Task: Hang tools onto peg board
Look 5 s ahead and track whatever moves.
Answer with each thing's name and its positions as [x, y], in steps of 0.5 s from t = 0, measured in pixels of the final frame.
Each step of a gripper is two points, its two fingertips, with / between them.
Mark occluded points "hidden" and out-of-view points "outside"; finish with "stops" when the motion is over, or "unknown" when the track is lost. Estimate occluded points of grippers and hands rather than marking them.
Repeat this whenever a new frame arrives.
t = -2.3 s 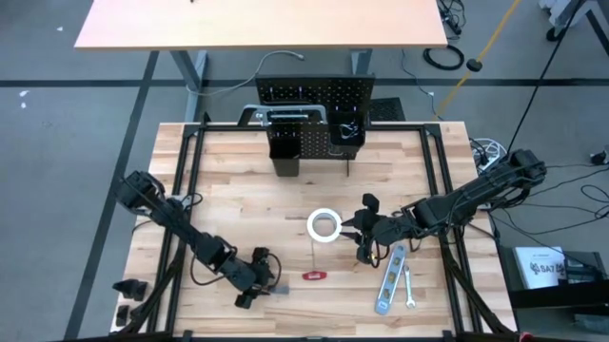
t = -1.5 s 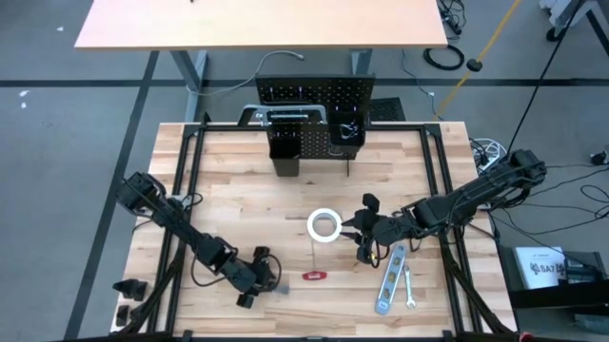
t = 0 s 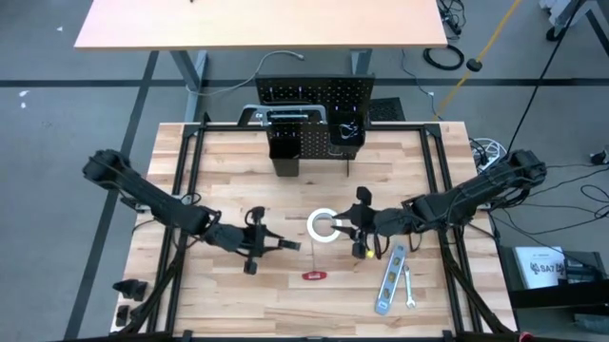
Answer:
small dark gray rectangular tool: [289, 245] [288, 223] [288, 200] [293, 191] [300, 185] [308, 182] [310, 180] [310, 179] [311, 178] [324, 166] [337, 154]
robot's left gripper: [283, 240]/[282, 247] [282, 218]/[283, 225] [280, 195]/[282, 201] [283, 187]/[285, 193] [292, 182]/[294, 188] [301, 179]/[303, 185] [303, 176]/[304, 183] [303, 175]/[305, 183] [297, 168]/[301, 183] [280, 165]/[285, 180] [271, 179]/[276, 194]
robot's right gripper: [331, 226]/[332, 219] [325, 213]/[327, 205] [320, 202]/[325, 189] [316, 192]/[321, 181] [315, 189]/[318, 178] [315, 188]/[318, 176] [316, 181]/[318, 176] [317, 178]/[317, 176] [317, 178]/[318, 176] [332, 168]/[332, 166] [346, 157]/[346, 155]

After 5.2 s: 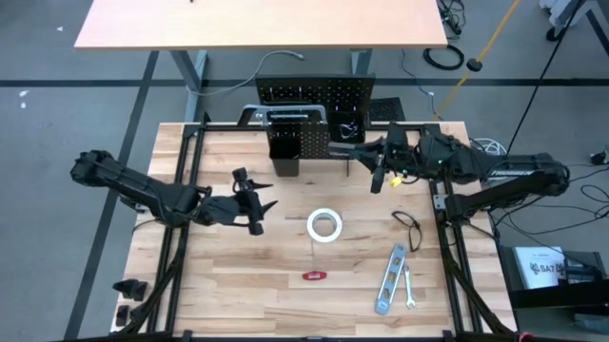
small dark gray rectangular tool: [342, 149] [351, 133] [355, 124] [349, 124] [349, 126] [348, 128] [347, 129] [346, 133] stops
robot's left gripper: [274, 186]/[278, 201] [283, 198]/[286, 214] [283, 198]/[286, 214] [283, 198]/[286, 214] [283, 198]/[286, 214] [283, 198]/[286, 214] [283, 198]/[285, 214] [283, 198]/[285, 214] [283, 199]/[285, 215] [284, 206]/[284, 222] [282, 209]/[282, 225]
robot's right gripper: [348, 150]/[349, 148] [357, 135]/[359, 133] [360, 126]/[362, 124] [352, 126]/[354, 124] [351, 125]/[353, 123] [347, 127]/[349, 125] [344, 124]/[348, 120] [343, 126]/[350, 119] [342, 131]/[348, 123] [342, 165]/[347, 157] [337, 205]/[339, 195]

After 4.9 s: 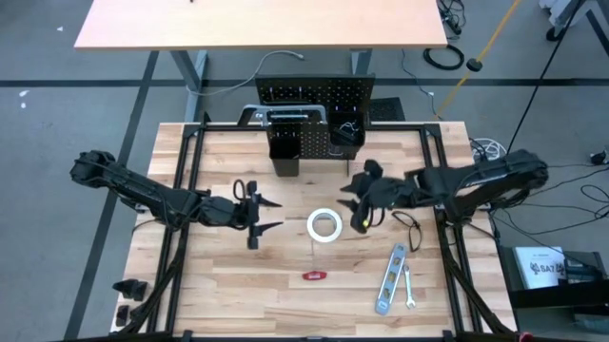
robot's right gripper: [337, 201]/[340, 191] [344, 220]/[347, 211] [358, 226]/[362, 218] [369, 248]/[374, 242] [379, 258]/[385, 252] [388, 267]/[394, 261] [400, 277]/[407, 271] [405, 277]/[412, 272] [404, 278]/[412, 274] [405, 278]/[409, 276] [409, 280]/[409, 280]

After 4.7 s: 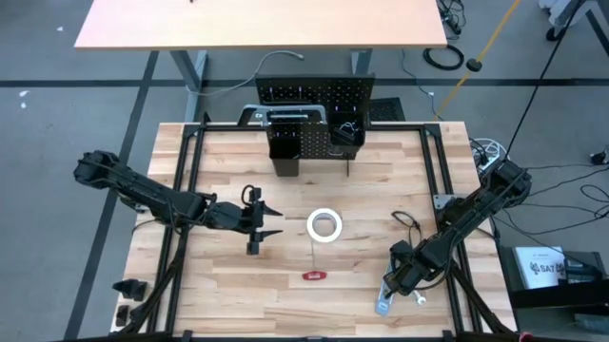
robot's left gripper: [283, 216]/[283, 231] [284, 216]/[283, 231] [284, 216]/[283, 231] [284, 216]/[283, 231] [284, 216]/[283, 231] [283, 216]/[283, 231] [288, 225]/[286, 240] [296, 236]/[294, 251] stops

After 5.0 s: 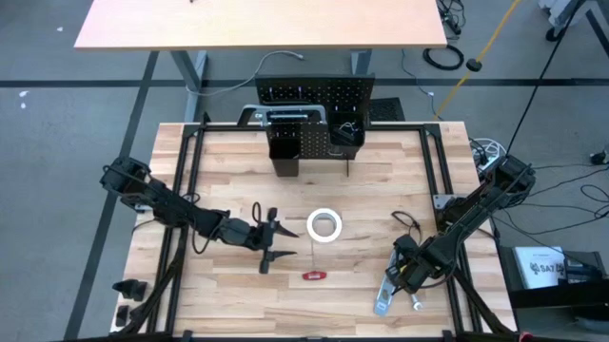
robot's left gripper: [299, 238]/[297, 254] [330, 261]/[324, 277] [355, 279]/[347, 292] [375, 293]/[368, 305] [374, 290]/[366, 301] [373, 285]/[366, 296] [369, 278]/[361, 289] [359, 258]/[354, 270] [330, 239]/[328, 253] [323, 240]/[322, 254] [323, 241]/[321, 255]
robot's right gripper: [403, 270]/[409, 266] [401, 272]/[407, 269] [400, 273]/[407, 269] [400, 272]/[407, 269] [400, 273]/[406, 269] [394, 276]/[400, 272] [386, 268]/[392, 265] [386, 268]/[396, 266] [385, 263]/[402, 262] stops

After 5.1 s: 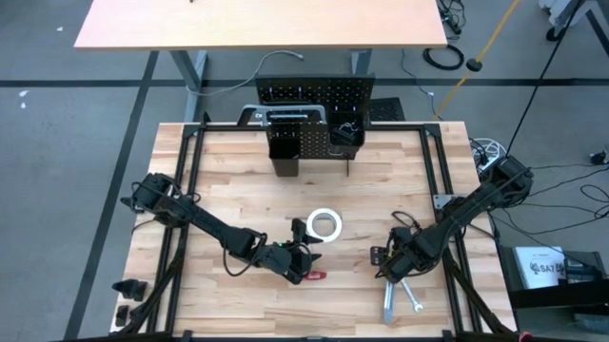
light blue spirit level: [390, 287] [382, 287] [381, 288] [381, 288] [386, 285] [383, 276] [372, 262] [360, 246] [347, 230] [347, 206] [327, 212]
robot's left gripper: [323, 241]/[321, 255] [323, 241]/[321, 255] [323, 242]/[321, 255] [323, 242]/[321, 256] [324, 243]/[321, 257] [324, 243]/[322, 257] [324, 244]/[321, 259] [317, 221]/[315, 237] [307, 217]/[305, 232] [297, 201]/[295, 217] [301, 202]/[299, 219]
robot's right gripper: [383, 262]/[400, 263] [380, 265]/[396, 266] [371, 268]/[387, 269] [374, 269]/[390, 270] [381, 266]/[391, 266] [381, 256]/[390, 256] [358, 245]/[366, 243] [349, 230]/[354, 223] [345, 232]/[348, 219] [349, 212]/[349, 197] [330, 212]/[328, 198]

